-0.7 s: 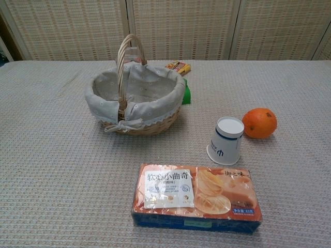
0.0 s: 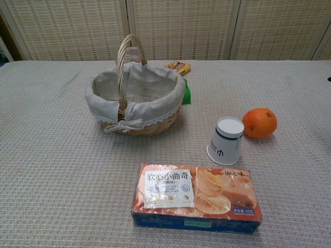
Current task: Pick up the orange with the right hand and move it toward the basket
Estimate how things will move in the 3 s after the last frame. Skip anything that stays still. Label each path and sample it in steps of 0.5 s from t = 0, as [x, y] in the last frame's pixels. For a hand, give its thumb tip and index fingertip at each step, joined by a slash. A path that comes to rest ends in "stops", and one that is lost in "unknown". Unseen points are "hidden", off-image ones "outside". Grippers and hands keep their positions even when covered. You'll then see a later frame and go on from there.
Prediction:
orange: [259, 123] [259, 123] [252, 110] [215, 49] [165, 75] [150, 104] [148, 102]
right robot hand: outside [268, 147]/[251, 97] [235, 118]/[231, 70] [195, 54]/[200, 2] [148, 77]/[150, 30] [149, 82]/[149, 28] [175, 63]/[172, 3]

